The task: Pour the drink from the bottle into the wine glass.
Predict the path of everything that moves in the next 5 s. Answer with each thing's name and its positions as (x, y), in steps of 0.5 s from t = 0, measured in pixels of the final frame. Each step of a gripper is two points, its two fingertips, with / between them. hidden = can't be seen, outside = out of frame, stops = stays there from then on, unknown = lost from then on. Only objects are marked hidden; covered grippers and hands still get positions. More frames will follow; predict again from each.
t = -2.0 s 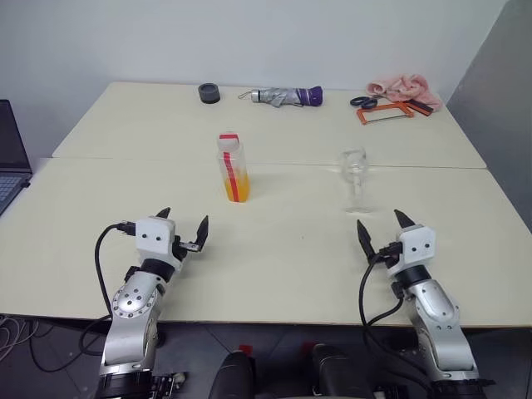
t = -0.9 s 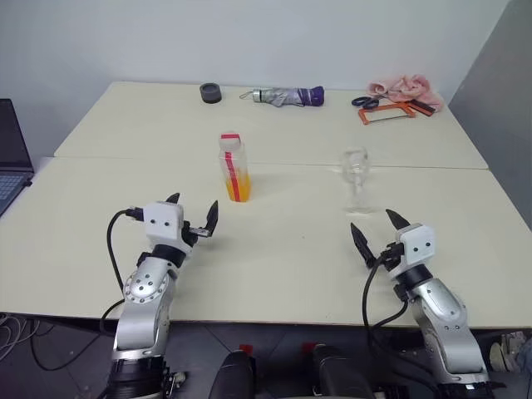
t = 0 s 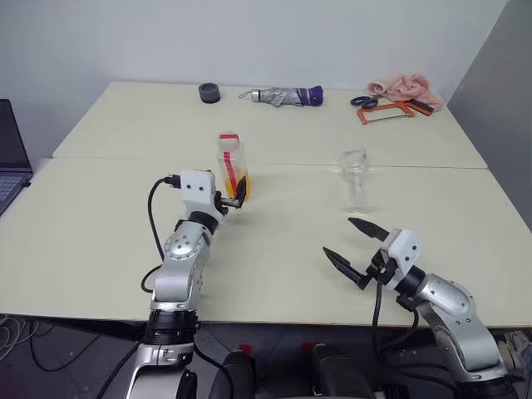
clear bottle of orange drink: (234, 170) (234, 170) (234, 170) (234, 170) (234, 170) (234, 172) (262, 205) (288, 218) (298, 219) stops
bottle cap with red stripe: (229, 140) (229, 140) (229, 140) (229, 140) (229, 140) (231, 142) (259, 177) (288, 193) (299, 196) (301, 196) (303, 200)
left gripper: (208, 171)/(245, 176) (211, 164)/(248, 168) (214, 156)/(250, 160) (216, 150)/(252, 154) (221, 149)/(248, 152) (222, 150)/(247, 154) (266, 180)/(279, 195) (300, 197)/(306, 217) (312, 199)/(316, 220) (312, 199)/(316, 220) (314, 204)/(318, 227)
right gripper: (323, 247)/(348, 219) (318, 244)/(342, 214) (312, 241)/(335, 209) (308, 239)/(330, 205) (308, 240)/(330, 207) (308, 240)/(331, 208) (317, 233)/(343, 202) (293, 213)/(319, 179) (276, 205)/(303, 173) (282, 195)/(297, 177) (288, 210)/(289, 186)

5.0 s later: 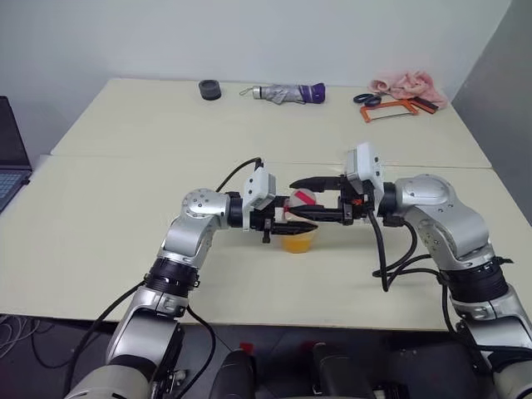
clear bottle of orange drink: (300, 223) (304, 216) (306, 210) (305, 207) (304, 206) (303, 207) (302, 210) (299, 219) (305, 212) stops
bottle cap with red stripe: (303, 200) (307, 192) (309, 187) (309, 184) (307, 183) (305, 184) (304, 187) (302, 198) (308, 188) stops
left gripper: (314, 204)/(318, 227) (317, 197)/(322, 218) (318, 192)/(323, 212) (317, 189)/(322, 209) (316, 187)/(321, 208) (315, 186)/(321, 207) (315, 190)/(320, 211) (314, 201)/(317, 224) (319, 194)/(324, 216) stops
right gripper: (288, 210)/(289, 186) (290, 195)/(301, 174) (290, 183)/(309, 166) (291, 181)/(301, 173) (284, 189)/(296, 177) (281, 188)/(309, 166) (289, 188)/(306, 171) (290, 210)/(299, 183) (295, 208)/(316, 173) (293, 191)/(313, 168) (291, 177)/(311, 164)

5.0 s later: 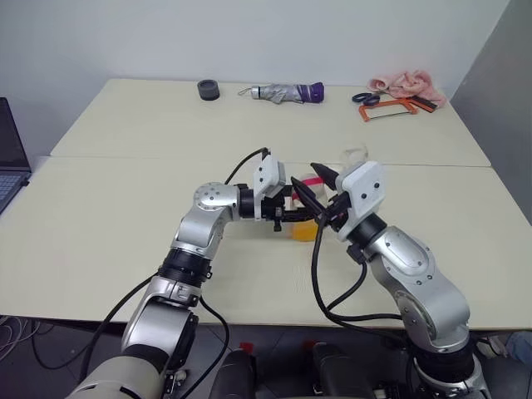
clear bottle of orange drink: (308, 209) (308, 219) (303, 209) (303, 212) (302, 213) stops
bottle cap with red stripe: (311, 185) (312, 195) (305, 185) (305, 186) (304, 188) stops
left gripper: (321, 192)/(326, 214) (323, 201)/(326, 224) (316, 191)/(320, 214) (316, 194)/(320, 217) (315, 195)/(319, 218) stops
right gripper: (291, 177)/(311, 164) (293, 199)/(301, 176) (293, 209)/(319, 166) (287, 195)/(315, 156) (293, 199)/(321, 162) (300, 207)/(328, 170) (294, 208)/(322, 169) (286, 198)/(315, 160) (291, 198)/(319, 162) (294, 200)/(323, 165) (299, 201)/(328, 166)

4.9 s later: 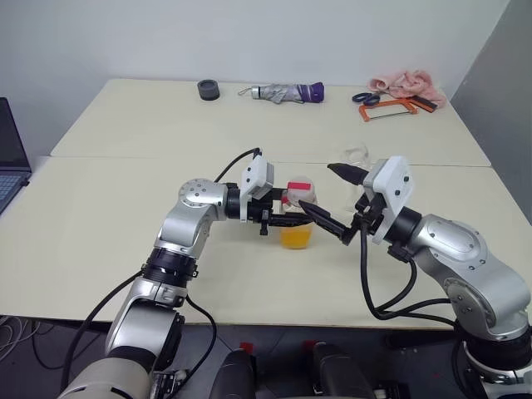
bottle cap with red stripe: (301, 190) (301, 190) (301, 190) (301, 190) (301, 191) (302, 191) (304, 192) (304, 191) (303, 189) (351, 172) (405, 221)
right gripper: (298, 200)/(327, 165) (300, 202)/(329, 167) (302, 203)/(330, 169) (304, 216)/(329, 178) (301, 218)/(325, 178) (295, 204)/(318, 165) (287, 203)/(308, 168) (286, 199)/(302, 171) (285, 195)/(297, 174) (331, 175)/(351, 158) (385, 218)/(407, 211)

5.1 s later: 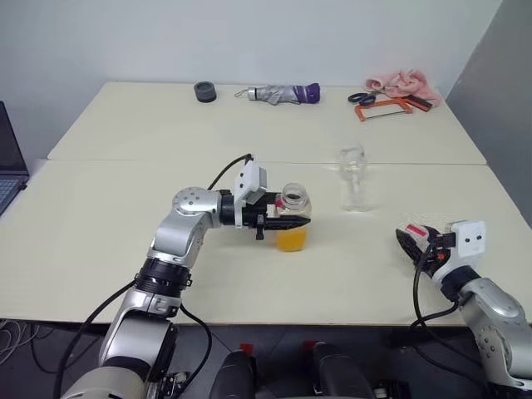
clear bottle of orange drink: (293, 217) (254, 195) (190, 167) (170, 161) (169, 162) (169, 162) (168, 162) (165, 163) stops
bottle cap with red stripe: (416, 234) (416, 248) hidden (418, 249) stops
clear wine glass: (356, 179) (357, 179) (359, 179) (359, 179) (359, 179) (359, 179) (359, 179) (357, 179) (356, 179) (356, 178) (343, 172)
left gripper: (306, 199)/(311, 220) (257, 175)/(271, 190) (179, 148)/(203, 154) (157, 143)/(186, 146) (150, 152)/(191, 157) (156, 176)/(194, 182) (176, 202)/(210, 213) (221, 193)/(247, 215) (254, 193)/(274, 224) (264, 201)/(284, 232) (261, 202)/(281, 233)
right gripper: (396, 229)/(417, 225) (358, 233)/(388, 217) (274, 213)/(297, 184) (248, 208)/(269, 175) (246, 212)/(267, 179) (256, 222)/(276, 190) (277, 224)/(296, 194) (326, 193)/(335, 176) (347, 182)/(352, 172) (350, 194)/(356, 185) (354, 188)/(358, 181)

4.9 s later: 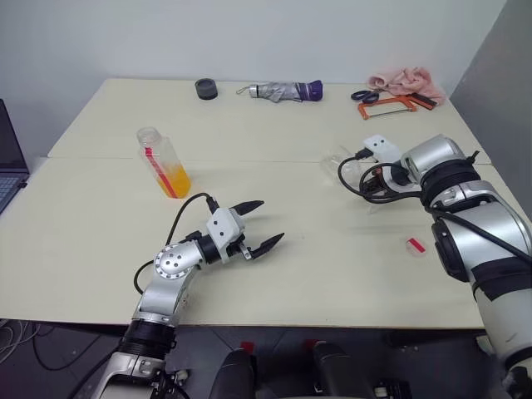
clear wine glass: (349, 177) (320, 151) (298, 138) (306, 165) (322, 195) (295, 182) (281, 175) stops
left gripper: (264, 202)/(284, 234) (247, 202)/(266, 232) (231, 202)/(249, 230) (231, 203)/(248, 232) (230, 213)/(246, 242) (217, 206)/(236, 234) (203, 194)/(227, 220) (202, 186)/(228, 213) (205, 183)/(230, 209) (178, 207)/(213, 220) (153, 204)/(190, 210)
right gripper: (362, 192)/(365, 185) (325, 174)/(331, 168) (295, 165)/(304, 161) (302, 190)/(313, 187) (307, 212)/(320, 211) (283, 200)/(296, 197) (269, 195)/(283, 191) (260, 209)/(283, 191) (278, 219)/(301, 199) (294, 259)/(313, 225) (287, 272)/(302, 234)

